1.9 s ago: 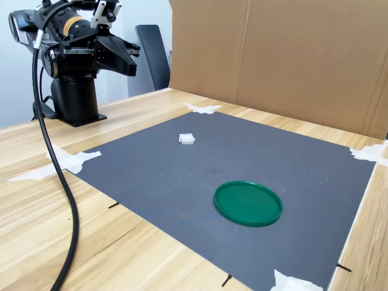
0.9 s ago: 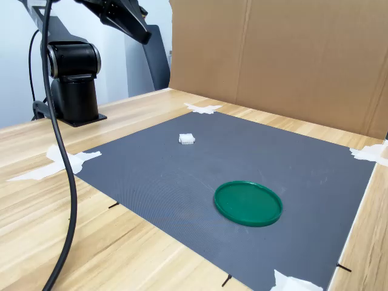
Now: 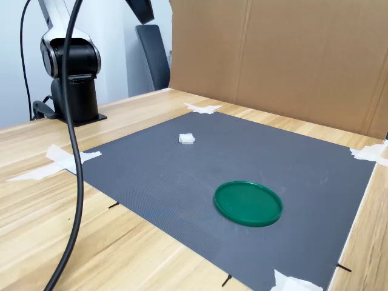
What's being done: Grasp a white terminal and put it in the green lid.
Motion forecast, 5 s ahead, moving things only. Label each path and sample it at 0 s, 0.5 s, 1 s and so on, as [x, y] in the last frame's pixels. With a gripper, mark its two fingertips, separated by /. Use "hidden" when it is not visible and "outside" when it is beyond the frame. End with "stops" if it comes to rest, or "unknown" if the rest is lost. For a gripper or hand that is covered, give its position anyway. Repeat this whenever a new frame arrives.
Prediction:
black robot gripper: [147, 22]/[150, 21] [170, 15]/[173, 14] [184, 30]/[187, 29] [190, 49]/[201, 48] [184, 69]/[201, 70] [177, 88]/[192, 95] [184, 103]/[198, 113] [184, 115]/[199, 125] [182, 124]/[197, 133] [183, 129]/[194, 137] [184, 135]/[192, 141]

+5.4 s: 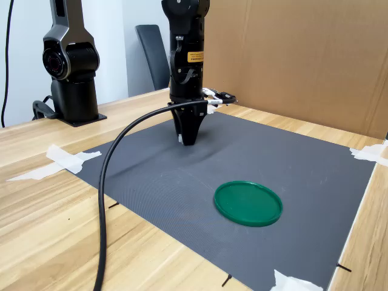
white terminal block: [186, 138] [198, 128] [209, 117] [222, 115] [238, 145] [250, 173] [246, 190] [241, 194] stops
black robot gripper: [184, 139]/[189, 144] [196, 129]/[201, 134] [208, 119]/[213, 124] [221, 116]/[225, 122] [238, 147]/[241, 154] [250, 175]/[253, 183] [246, 191]/[249, 199] [244, 189]/[247, 198] [253, 109]/[257, 119] [252, 19]/[256, 24] outside

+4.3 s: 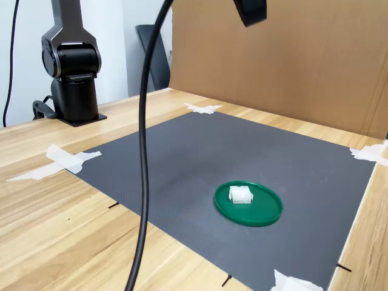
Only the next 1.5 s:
black robot gripper: [252, 19]/[256, 24] outside [158, 49]/[161, 47] [141, 65]/[144, 64]

